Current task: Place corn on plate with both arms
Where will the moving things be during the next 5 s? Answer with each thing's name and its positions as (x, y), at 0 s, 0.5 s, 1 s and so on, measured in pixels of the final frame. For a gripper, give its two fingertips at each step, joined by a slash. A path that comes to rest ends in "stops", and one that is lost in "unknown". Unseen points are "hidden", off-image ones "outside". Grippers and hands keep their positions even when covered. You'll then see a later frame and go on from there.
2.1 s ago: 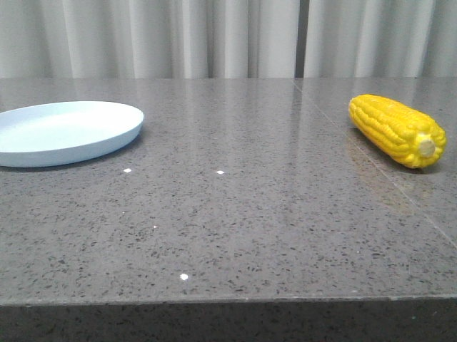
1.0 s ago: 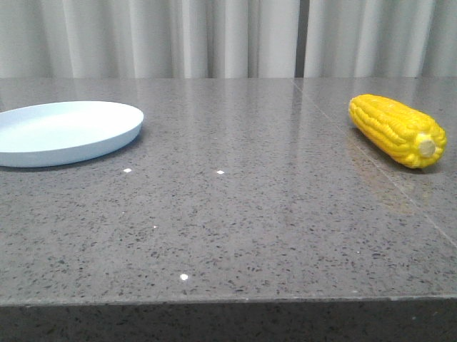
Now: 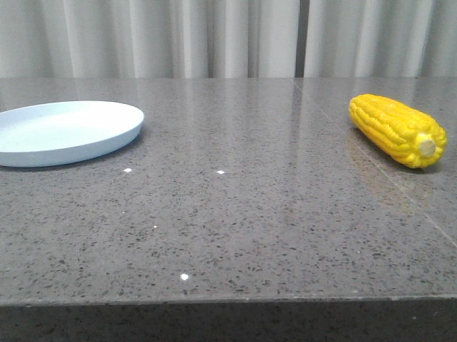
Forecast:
light blue plate: (57, 133) (57, 133) (57, 133) (57, 133) (57, 133) (57, 133) (57, 133) (58, 132) (119, 103) (167, 118) (175, 132)
robot's left gripper: outside outside outside outside outside (66, 79)/(90, 93) (90, 136)/(108, 148) (100, 140)/(102, 142) (154, 91)/(155, 91) (205, 103)/(206, 103) (212, 131)/(214, 132)

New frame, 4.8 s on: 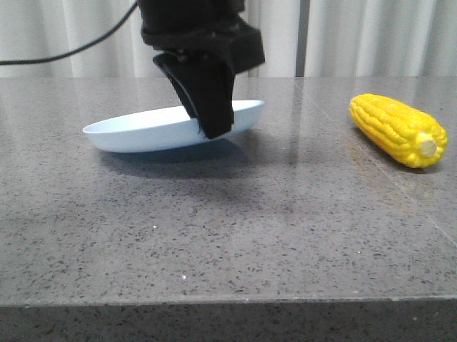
light blue plate: (174, 128) (175, 139) stops
robot's left gripper: (209, 123)/(210, 123) (213, 130)/(218, 134) (214, 127)/(222, 132) (138, 92)/(138, 92) outside outside outside outside stops
robot's right gripper: outside outside outside outside outside outside outside outside outside outside (373, 74)/(437, 86)

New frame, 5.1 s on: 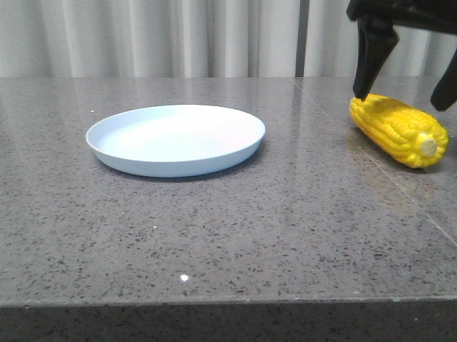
yellow corn cob: (397, 130) (400, 130) (407, 85) (273, 61) (174, 121) (180, 123) (175, 123) (167, 123) (171, 123) stops
robot's right gripper: (370, 88)/(433, 99) (376, 111)/(413, 117) (381, 67)/(420, 73) (230, 43)/(269, 50) (164, 107)/(200, 111) (164, 107)/(212, 111) (198, 2)/(247, 11) outside outside outside outside

